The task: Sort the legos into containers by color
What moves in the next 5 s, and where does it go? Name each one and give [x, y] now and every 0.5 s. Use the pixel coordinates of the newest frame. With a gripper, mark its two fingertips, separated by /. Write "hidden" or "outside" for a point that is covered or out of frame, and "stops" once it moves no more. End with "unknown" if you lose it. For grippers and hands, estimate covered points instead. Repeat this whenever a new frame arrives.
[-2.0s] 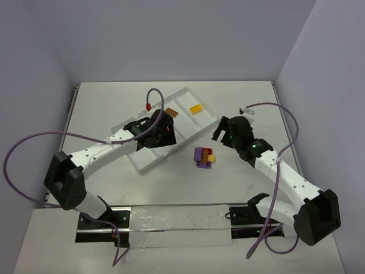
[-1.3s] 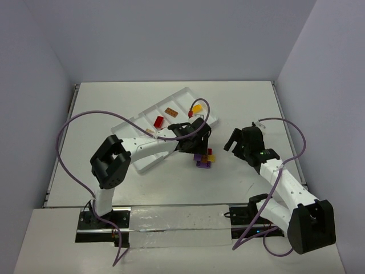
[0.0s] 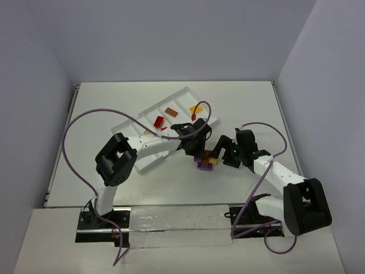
purple rounded lego brick: [198, 156] [197, 153] [198, 153] [198, 152] [201, 145] [167, 128] [133, 142] [133, 144] [146, 150] [150, 155] [150, 155]
purple rectangular lego brick: [205, 167] [206, 163] [207, 163] [207, 162] [213, 163] stops
brown lego plate: [205, 158] [206, 155] [208, 155] [208, 153] [214, 154] [215, 154] [216, 155] [216, 155] [216, 155] [216, 156] [216, 158]
long yellow lego plate: [207, 160] [208, 156] [209, 156] [209, 155] [216, 158] [217, 158] [218, 158] [218, 158] [218, 158] [218, 159] [216, 159]
red lego brick: [207, 154] [206, 150] [208, 150] [209, 149] [218, 151] [220, 151] [220, 151] [221, 151] [221, 151] [220, 152] [218, 153]
left gripper: [203, 158]/[194, 156] [201, 153]/[193, 153] [202, 153]/[194, 153] [202, 152]/[194, 152] [203, 144]/[196, 147] [169, 128]/[163, 131] [136, 140]/[129, 145] [139, 138]/[128, 146] [158, 136]/[147, 141] [180, 144]/[170, 145] [183, 140]/[171, 141]
right gripper: [212, 157]/[224, 164] [205, 156]/[216, 163] [206, 155]/[214, 162] [206, 154]/[214, 160] [213, 155]/[219, 160] [213, 155]/[220, 160] [214, 155]/[221, 160] [214, 155]/[221, 161] [214, 155]/[221, 161] [212, 156]/[223, 163] [213, 157]/[225, 163]

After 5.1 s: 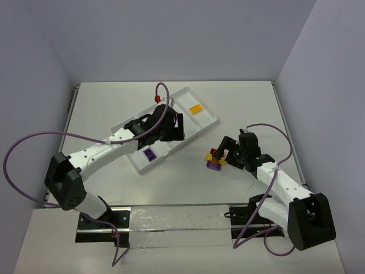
purple rectangular lego brick: [214, 166] [211, 165] [206, 163] [205, 163] [203, 163] [203, 163] [201, 162] [199, 159] [198, 159] [198, 158] [199, 153]
brown lego plate: [216, 159] [214, 158] [211, 158] [211, 158] [210, 158] [209, 159] [207, 159] [205, 159] [205, 158] hidden [206, 152]
long yellow lego plate: [216, 159] [214, 159] [211, 159] [211, 159] [209, 160] [209, 160] [207, 160] [206, 160] [205, 159] hidden [206, 147]
right gripper: [213, 158]/[226, 163] [207, 161]/[221, 168] [202, 157]/[217, 163] [208, 158]/[219, 160] [205, 164]/[217, 166] [206, 169]/[216, 170] [204, 170]/[215, 171] [199, 169]/[212, 170] [200, 170]/[210, 170] [201, 171]/[210, 171] [204, 163]/[212, 165]

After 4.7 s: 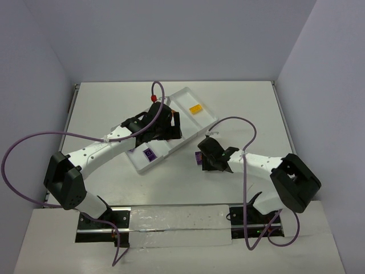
purple rectangular lego brick: [199, 158] [200, 149] [198, 149] [197, 148] [195, 147] [192, 149] [157, 136] [134, 137] [129, 139] [127, 136] [125, 134]
brown lego plate: [206, 157] [207, 148] [206, 148] [205, 147] [204, 144] [208, 142] [215, 144] [217, 144] [216, 145] [213, 146] [212, 146]
long yellow lego plate: hidden [206, 147] [205, 148] [204, 146] [204, 144] [208, 142] [215, 143] [217, 144] [216, 144] [213, 145] [210, 146]
red lego brick: hidden [213, 147] [212, 148] [211, 146] [211, 144] [214, 143] [222, 145] [224, 146] [222, 146] [219, 146] [217, 147]
left gripper: [181, 138]/[169, 140] [184, 137]/[169, 142] [192, 137]/[182, 143] [195, 141]/[187, 147] [196, 143]/[190, 149] [193, 145]/[189, 148] [157, 132]/[154, 136] [133, 133]/[130, 137] [149, 137]/[144, 141] [179, 140]/[173, 143] [205, 142]/[198, 145]
right gripper: [203, 170]/[210, 170] [205, 158]/[214, 160] [204, 159]/[212, 160] [203, 157]/[211, 159] [202, 155]/[211, 157] [205, 154]/[214, 155] [212, 154]/[220, 156] [213, 155]/[222, 156] [212, 155]/[221, 157] [210, 156]/[218, 158] [208, 156]/[217, 158]

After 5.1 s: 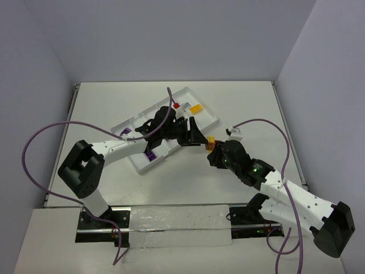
brown lego plate: [212, 146] [210, 148] [209, 148] [206, 145] [203, 142] [196, 134] [186, 125] [175, 115] [177, 120] stops
long yellow lego plate: [210, 146] [209, 147] [208, 147] [210, 149] [211, 151] [213, 153] [214, 152] [215, 151] [212, 143] [208, 122] [202, 119]
red lego brick: [217, 147] [215, 147] [215, 147] hidden hidden hidden hidden hidden hidden [224, 151] [224, 151]
left gripper: [208, 142]/[200, 145] [210, 144]/[204, 146] [208, 145]/[205, 147] [204, 143]/[201, 144] [200, 140]/[197, 142] [193, 132]/[190, 135] [184, 122]/[181, 125] [175, 112]/[172, 115] [177, 107]/[165, 116] [173, 90]/[159, 98] [169, 103]/[155, 111]
right gripper: [208, 156]/[217, 158] [207, 157]/[215, 159] [206, 158]/[215, 159] [207, 159]/[215, 161] [209, 161]/[217, 163] [211, 163]/[218, 165] [211, 163]/[219, 164] [212, 162]/[220, 163] [208, 154]/[216, 155] [206, 131]/[213, 132] [194, 122]/[204, 123]

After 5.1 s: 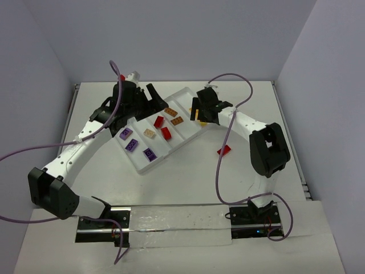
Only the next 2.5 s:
red lego brick: [224, 151] [224, 151] [224, 151] [220, 149] [202, 138] [176, 136]
left gripper: [168, 106]/[155, 114] [165, 106]/[151, 114] [164, 104]/[151, 113] [164, 104]/[150, 113] [163, 104]/[149, 113] [159, 104]/[146, 114]
right gripper: [192, 120]/[202, 122] [209, 136]/[219, 140] [215, 149]/[225, 156] [214, 147]/[221, 153] [197, 138]/[204, 143] [171, 136]/[179, 138]

